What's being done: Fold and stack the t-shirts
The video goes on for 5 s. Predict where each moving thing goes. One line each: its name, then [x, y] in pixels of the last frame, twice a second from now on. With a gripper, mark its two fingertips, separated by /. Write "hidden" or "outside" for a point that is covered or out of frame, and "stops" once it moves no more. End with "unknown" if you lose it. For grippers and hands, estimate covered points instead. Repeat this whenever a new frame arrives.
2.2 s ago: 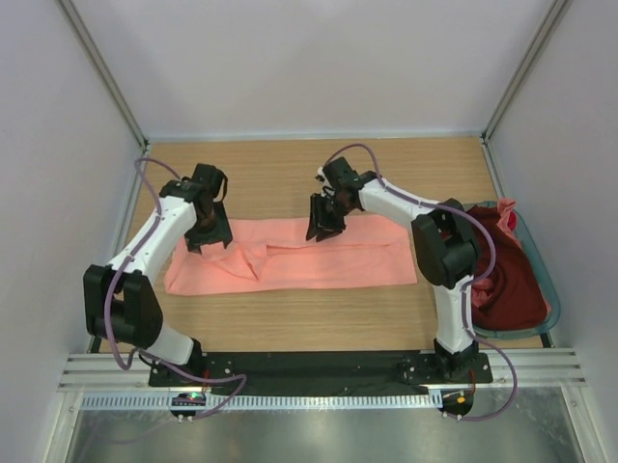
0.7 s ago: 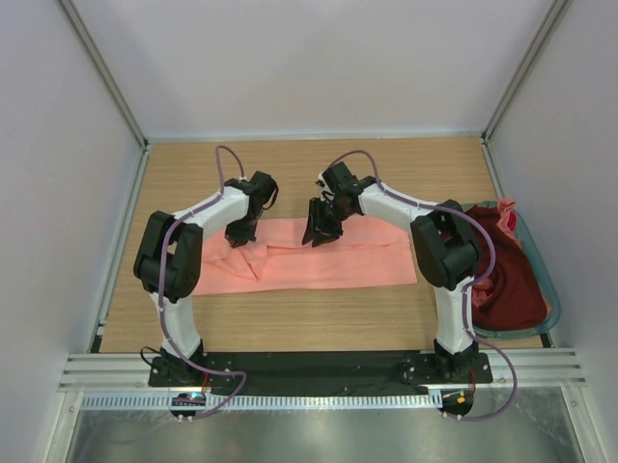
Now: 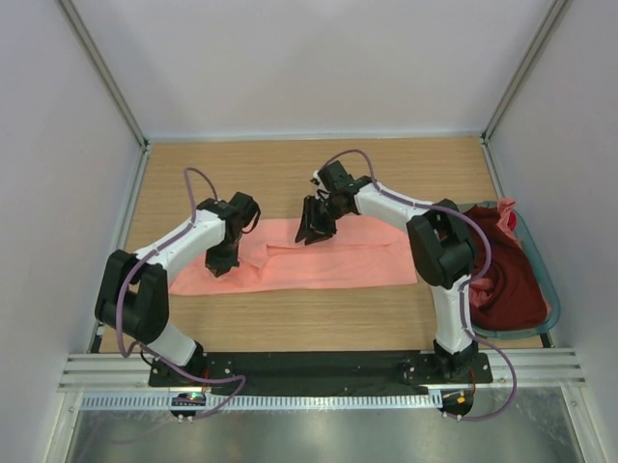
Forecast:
robot's left gripper: [216, 274]/[216, 274] [214, 293]/[217, 292] [207, 266]/[217, 263] [199, 254]/[211, 247] [215, 261]/[222, 255] [210, 266]/[217, 260] [174, 260]/[183, 250] [182, 257]/[189, 249] [194, 269]/[200, 263] [199, 269]/[204, 263] [194, 277]/[201, 269]
robot's right gripper: [296, 241]/[304, 244] [264, 252]/[271, 256] [250, 258]/[255, 261] [267, 262]/[275, 264] [260, 229]/[265, 232] [265, 250]/[266, 251] [266, 237]/[270, 239] [274, 248]/[280, 250] [270, 253]/[276, 254] [273, 258]/[278, 259] [273, 259]/[279, 260]

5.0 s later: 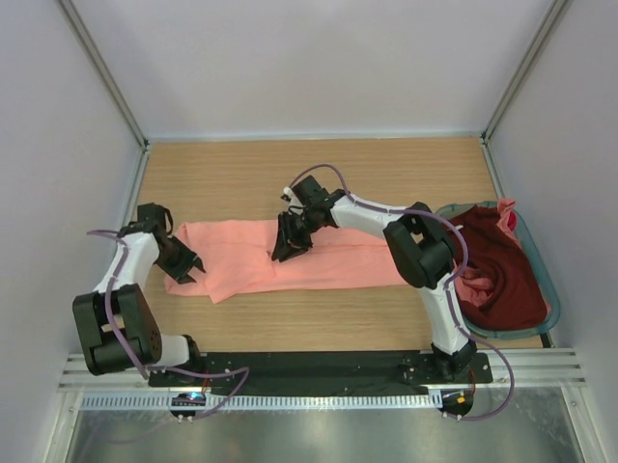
robot's left gripper: [196, 279]/[203, 271] [210, 307]/[214, 301] [211, 306]/[215, 301] [214, 301]/[214, 301] [210, 277]/[210, 277] [221, 255]/[221, 255] [227, 243]/[227, 243] [233, 238]/[233, 238] [229, 232]/[236, 229] [217, 234]/[219, 232] [224, 250]/[226, 249]
robot's right gripper: [273, 259]/[279, 261] [276, 264]/[282, 266] [278, 268]/[284, 269] [278, 268]/[284, 269] [278, 267]/[283, 269] [281, 267]/[287, 268] [284, 265]/[290, 267] [284, 265]/[290, 267] [283, 262]/[289, 263] [253, 245]/[256, 245] [247, 266]/[247, 266]

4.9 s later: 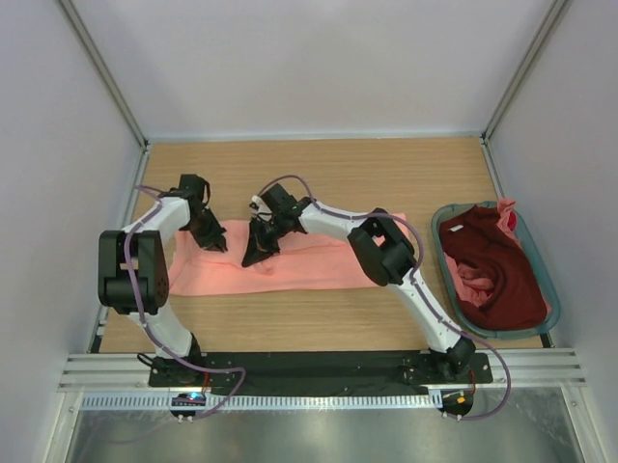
salmon pink t-shirt: [292, 256] [292, 256] [292, 256] [292, 256] [292, 256] [292, 256] [292, 256] [292, 256] [292, 256] [292, 256] [286, 239]
robot's left gripper: [224, 249]/[226, 249] [220, 256]/[221, 255] [215, 238]/[217, 236] [220, 249]/[223, 246] [201, 221]/[208, 216] [191, 230]/[196, 227] [184, 228]/[192, 223] [175, 233]/[192, 218] [192, 269]/[209, 240] [206, 273]/[216, 245] [199, 230]/[218, 211]
robot's right gripper: [245, 265]/[245, 265] [267, 272]/[267, 272] [287, 226]/[287, 226] [312, 242]/[313, 242] [311, 217]/[312, 218] [350, 215]/[351, 216] [359, 217]/[360, 218] [349, 199]/[358, 201] [325, 220]/[354, 219] [329, 226]/[359, 221] [336, 235]/[366, 228]

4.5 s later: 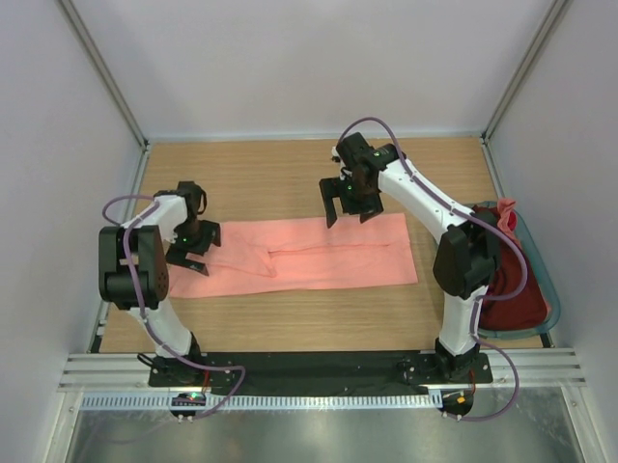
salmon pink t-shirt: [292, 256] [286, 237] [280, 229] [280, 229] [279, 238] [274, 254] [273, 255] [263, 239] [262, 236] [262, 236] [267, 238]
robot's left gripper: [206, 274]/[217, 247] [198, 225]/[218, 206] [193, 199]/[220, 189] [180, 191]/[210, 173] [170, 232]/[202, 213] [177, 237]/[206, 219] [212, 228]/[237, 215] [217, 212]/[241, 201] [203, 205]/[232, 195] [209, 199]/[235, 189] [221, 201]/[247, 194]
robot's right gripper: [329, 226]/[360, 221] [337, 236]/[367, 228] [340, 245]/[368, 233] [341, 254]/[367, 243] [317, 288]/[345, 275] [287, 259]/[318, 246] [339, 239]/[372, 230] [334, 243]/[363, 235] [326, 249]/[350, 243] [286, 271]/[308, 258] [304, 278]/[327, 266]

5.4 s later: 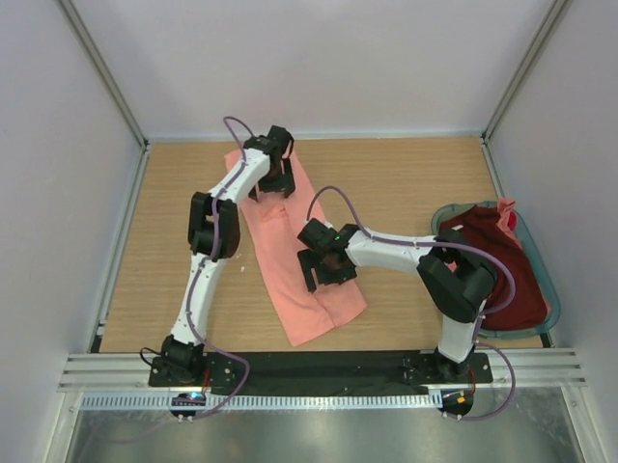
salmon pink t-shirt: [294, 245] [303, 248] [302, 248] [302, 248] [302, 245] [303, 235] [303, 229] stops
robot's left gripper: [260, 201]/[287, 197] [284, 200]/[311, 197] [266, 171]/[297, 165] [218, 230]/[253, 220] [215, 270]/[249, 261] [217, 274]/[251, 267] [226, 285]/[258, 276] [237, 310]/[260, 295] [254, 312]/[267, 302] [254, 318]/[266, 309] [259, 319]/[272, 310]
robot's right gripper: [312, 290]/[338, 283] [291, 300]/[318, 297] [304, 280]/[334, 274] [297, 245]/[323, 241] [287, 235]/[310, 231] [289, 216]/[316, 212] [321, 209]/[354, 212] [355, 273]/[378, 284] [352, 311]/[368, 318] [339, 309]/[352, 314] [337, 311]/[344, 314]

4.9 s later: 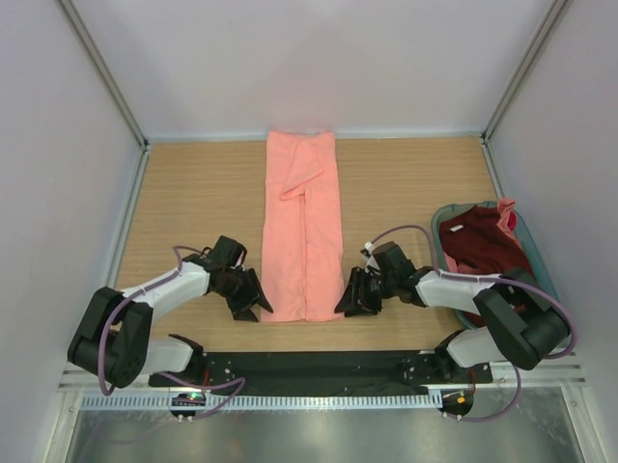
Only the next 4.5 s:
salmon pink t-shirt: [303, 229] [303, 229] [303, 229] [303, 229] [303, 229] [303, 229] [303, 229] [304, 229] [304, 223] [303, 208]
robot's left gripper: [258, 318]/[271, 310] [260, 320]/[271, 312] [251, 323]/[265, 313] [260, 324]/[267, 319] [262, 322]/[262, 322] [246, 315]/[262, 306] [261, 315]/[271, 311] [270, 313]/[270, 313] [265, 314]/[265, 314] [275, 232]/[275, 232]
robot's right gripper: [336, 311]/[344, 314] [341, 314]/[342, 314] [341, 314]/[341, 314] [340, 314]/[340, 314] [341, 314]/[341, 314] [341, 314]/[341, 314] [341, 314]/[342, 315] [343, 315]/[343, 315] [344, 311]/[345, 311] [332, 231]/[332, 231]

